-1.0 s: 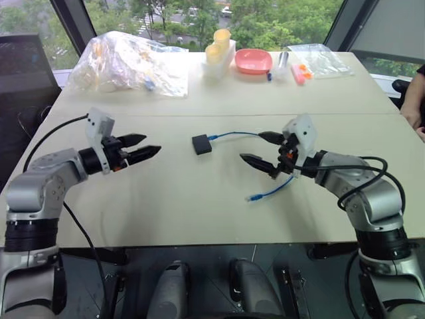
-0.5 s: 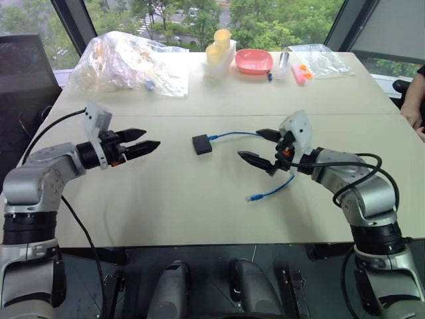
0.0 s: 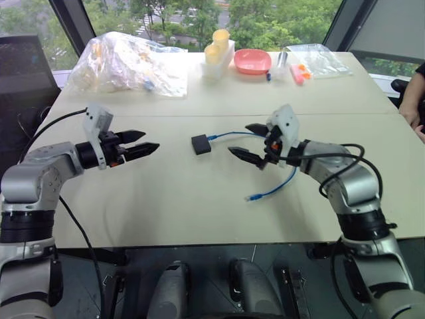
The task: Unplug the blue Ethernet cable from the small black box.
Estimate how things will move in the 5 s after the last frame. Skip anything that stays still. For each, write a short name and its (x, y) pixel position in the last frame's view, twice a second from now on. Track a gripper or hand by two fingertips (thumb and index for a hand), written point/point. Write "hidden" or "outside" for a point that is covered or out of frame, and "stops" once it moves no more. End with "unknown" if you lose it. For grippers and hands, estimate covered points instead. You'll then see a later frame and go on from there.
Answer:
small black box: (202, 144) (198, 145) (195, 146) (195, 146) (192, 126) (186, 83) (188, 84) (187, 90) (183, 98) (188, 106) (186, 107)
blue Ethernet cable: (278, 145) (274, 144) (271, 144) (274, 144) (269, 135) (256, 103) (256, 105) (255, 106) (259, 108) (275, 110) (278, 110)
left gripper: (160, 145)/(146, 134) (157, 156)/(146, 140) (147, 158)/(131, 144) (153, 150)/(135, 138) (152, 135)/(137, 127) (167, 84)/(159, 85) (184, 80)/(179, 82) (182, 81)/(180, 84) (176, 87)/(175, 91) (182, 94)/(180, 97) (180, 95)/(178, 98)
right gripper: (228, 148)/(245, 126) (211, 144)/(225, 124) (207, 144)/(220, 118) (209, 140)/(212, 126) (209, 117)/(211, 113) (208, 69)/(210, 65) (209, 70)/(212, 64) (205, 87)/(213, 77) (197, 129)/(216, 113) (198, 98)/(205, 100) (198, 95)/(202, 98)
human hand on the left: (419, 121)/(414, 129) (414, 116)/(410, 125) (408, 116)/(403, 124) (408, 115)/(403, 124) (409, 114)/(403, 124) stops
human hand on the right: (422, 126)/(415, 130) (419, 122)/(410, 126) (412, 120)/(404, 125) stops

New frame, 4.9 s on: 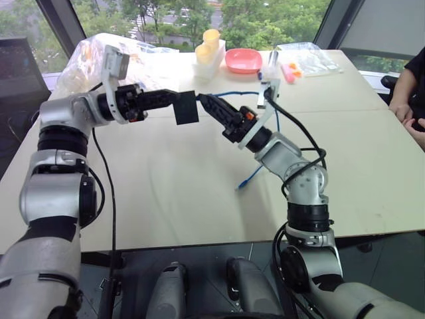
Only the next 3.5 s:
small black box: (186, 108) (186, 106) (187, 105) (188, 105) (188, 107) (180, 102) (190, 109) (199, 119)
blue Ethernet cable: (275, 110) (288, 110) (286, 110) (284, 110) (284, 112) (300, 124) (306, 150) (303, 164)
left gripper: (180, 96)/(178, 98) (180, 94)/(178, 97) (181, 93)/(179, 96) (182, 92)/(180, 95) (182, 94)/(180, 97) (174, 90)/(172, 92) (187, 102)/(184, 100) (197, 115)/(194, 109)
right gripper: (199, 94)/(203, 98) (197, 96)/(201, 99) (199, 92)/(201, 96) (201, 89)/(202, 93) (201, 90)/(202, 95) (222, 92)/(223, 97) (240, 114)/(242, 114) (237, 131)/(243, 126)

